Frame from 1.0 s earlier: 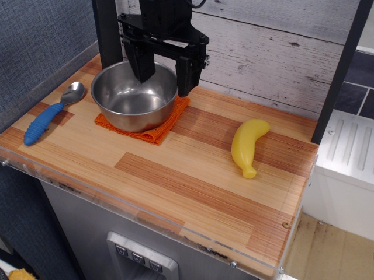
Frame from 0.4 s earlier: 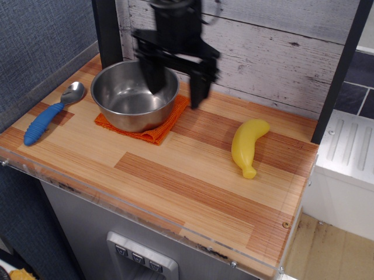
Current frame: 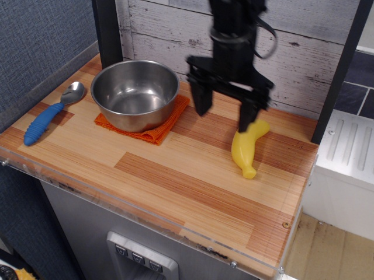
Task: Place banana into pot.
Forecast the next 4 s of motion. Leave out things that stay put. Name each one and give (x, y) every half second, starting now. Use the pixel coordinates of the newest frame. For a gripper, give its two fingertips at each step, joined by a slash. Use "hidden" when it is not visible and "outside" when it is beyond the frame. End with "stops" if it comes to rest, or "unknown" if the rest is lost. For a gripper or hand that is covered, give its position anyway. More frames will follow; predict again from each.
yellow toy banana: (247, 145) (247, 145) (247, 145) (235, 133) (202, 78) (160, 86) (118, 95) (140, 99) (140, 100)
black robot gripper: (202, 114)/(243, 131) (228, 130)/(268, 145) (233, 137)/(261, 150) (223, 127)/(246, 136) (187, 71)/(212, 76) (139, 73)/(164, 78) (91, 75)/(117, 80) (93, 62)/(129, 68) (70, 32)/(109, 40)

